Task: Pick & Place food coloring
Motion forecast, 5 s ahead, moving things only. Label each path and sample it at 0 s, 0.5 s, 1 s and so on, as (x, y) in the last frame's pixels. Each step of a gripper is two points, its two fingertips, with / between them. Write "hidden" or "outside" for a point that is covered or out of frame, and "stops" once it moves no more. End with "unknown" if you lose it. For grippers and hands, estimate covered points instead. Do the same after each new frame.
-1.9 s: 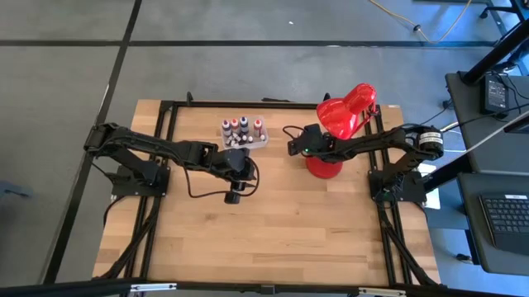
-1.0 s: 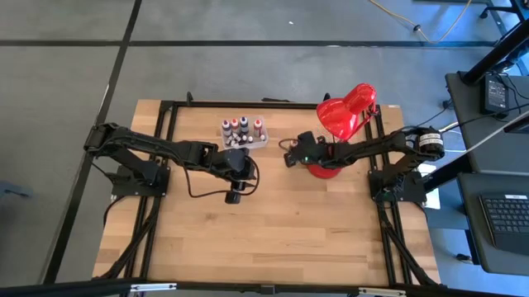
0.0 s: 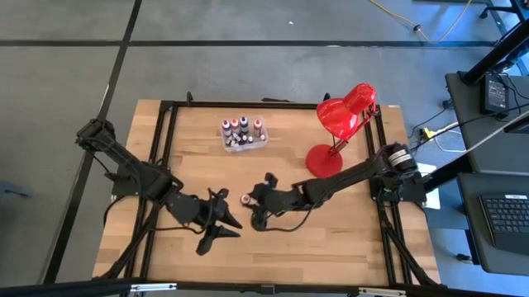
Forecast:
red-capped food coloring bottle: (246, 201) (243, 208) (243, 211) (243, 211) (244, 212) (244, 212) (244, 212) (244, 212) hidden hidden hidden
robot's left gripper: (242, 228)/(240, 235) (243, 224)/(242, 231) (243, 224)/(242, 231) (242, 224)/(241, 231) (236, 217)/(235, 223) (240, 206)/(239, 214) (241, 182)/(242, 197) (245, 198)/(244, 212) (245, 204)/(243, 217) (244, 206)/(243, 215) (247, 182)/(248, 190)
robot's right gripper: (244, 204)/(246, 196) (241, 214)/(243, 206) (240, 214)/(242, 206) (240, 215)/(243, 203) (259, 213)/(260, 200) (283, 202)/(287, 189) (286, 195)/(291, 183) stops

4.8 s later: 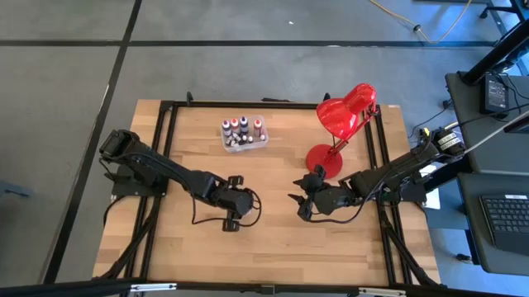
robot's left gripper: (246, 204)/(246, 212) (249, 146)/(251, 154) (251, 127)/(252, 134) (253, 124)/(255, 131) (252, 122)/(254, 129) (250, 120)/(253, 127) (248, 115)/(251, 124) (245, 107)/(249, 118) (244, 121)/(249, 132) (225, 160)/(224, 172) (217, 152)/(217, 163)
robot's right gripper: (288, 194)/(293, 183) (287, 188)/(293, 178) (286, 183)/(293, 173) (286, 180)/(293, 170) (286, 180)/(293, 170) (286, 180)/(293, 170) (285, 180)/(292, 171) (285, 180)/(292, 171) (291, 196)/(295, 185) (305, 212)/(301, 200) (325, 201)/(319, 189)

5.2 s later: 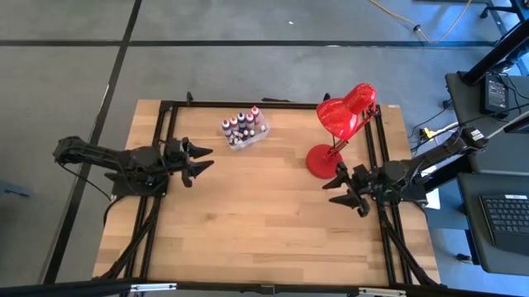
robot's right gripper: (329, 199)/(323, 188) (333, 195)/(327, 183) (335, 188)/(330, 176) (337, 182)/(333, 170) (340, 175)/(338, 163) (334, 176)/(334, 164) stops

